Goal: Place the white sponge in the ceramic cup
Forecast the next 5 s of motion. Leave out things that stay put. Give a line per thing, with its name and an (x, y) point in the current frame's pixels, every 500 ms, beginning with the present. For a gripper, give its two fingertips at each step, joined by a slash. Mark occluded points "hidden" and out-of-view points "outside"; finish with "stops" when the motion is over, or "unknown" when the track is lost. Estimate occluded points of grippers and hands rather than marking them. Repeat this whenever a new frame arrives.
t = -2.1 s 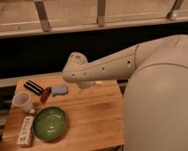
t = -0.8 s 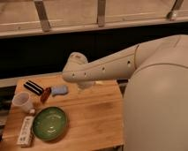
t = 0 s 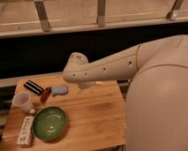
robot's right gripper: (81, 92)/(100, 84) (73, 87)/(93, 79) (61, 86)/(80, 77) (59, 86)/(77, 77) (64, 89)/(82, 80) (57, 89)/(74, 81) (54, 89)/(70, 81) (54, 91)/(69, 82) (53, 93)/(69, 84) (52, 94)/(67, 87) (54, 94)/(63, 90)

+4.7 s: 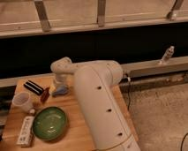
pale blue-white sponge: (60, 90) (58, 92) (56, 94) (54, 94) (54, 89) (55, 86) (55, 82) (52, 80) (44, 80) (37, 82) (30, 85)
reddish-brown oblong object: (45, 95) (43, 95) (42, 95) (40, 94) (41, 89) stops
black and white striped eraser: (33, 88) (33, 87) (32, 87) (31, 87) (29, 88) stops
robot's right gripper: (52, 95)/(66, 88) (56, 93)/(61, 91) (58, 92)/(59, 92) (58, 89)/(58, 89) (57, 83)/(58, 83) (59, 81)/(60, 80) (59, 77)/(60, 77) (55, 75)/(56, 74) (47, 74)/(48, 73) (38, 77)/(38, 76) (31, 78)/(32, 77)

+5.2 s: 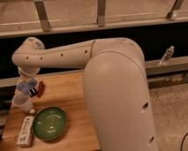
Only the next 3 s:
pale blue-white sponge: (27, 86) (24, 89) (22, 94) (23, 96) stops
robot's right gripper: (28, 80)/(29, 78) (25, 83)/(26, 82) (23, 87)/(24, 86) (23, 89)/(24, 88) (24, 88)/(25, 87) (22, 92)/(28, 84) (18, 97)/(31, 79)

